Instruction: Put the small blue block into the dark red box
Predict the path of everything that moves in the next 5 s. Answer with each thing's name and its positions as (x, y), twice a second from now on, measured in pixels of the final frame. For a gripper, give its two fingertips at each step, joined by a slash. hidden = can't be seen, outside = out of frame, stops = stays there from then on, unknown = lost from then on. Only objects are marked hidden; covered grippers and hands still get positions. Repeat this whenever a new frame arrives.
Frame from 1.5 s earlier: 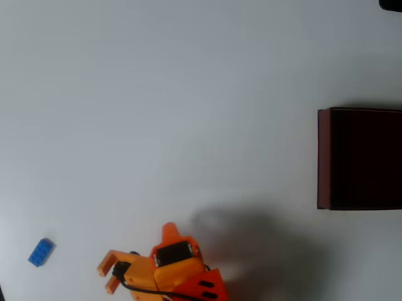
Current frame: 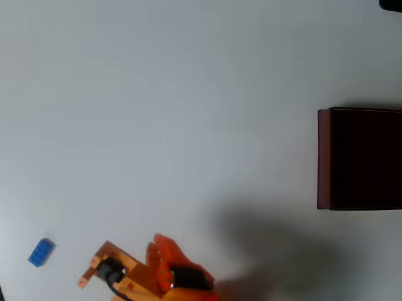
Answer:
small blue block: (41, 252) (41, 252) (41, 252) hidden hidden hidden hidden (41, 252) (41, 252) hidden (89, 227)
orange robot gripper: (156, 235)/(151, 243) (143, 260)/(121, 262) (126, 280)/(92, 276) (94, 280)/(62, 268) (67, 280)/(36, 261) (58, 272)/(34, 251) (57, 268)/(33, 248) (52, 263)/(33, 246) (50, 257)/(35, 247) (70, 246)/(55, 236) (154, 206)/(137, 203)

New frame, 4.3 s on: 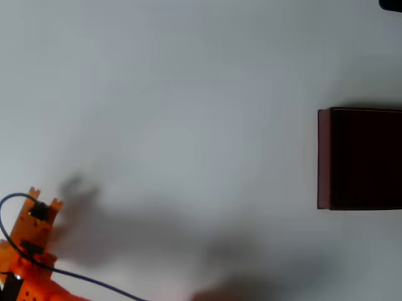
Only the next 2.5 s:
orange robot gripper: (51, 257)/(36, 247) (98, 228)/(82, 219) (237, 174)/(219, 178) (282, 170)/(266, 176) (326, 166)/(313, 175) (353, 164)/(342, 174)

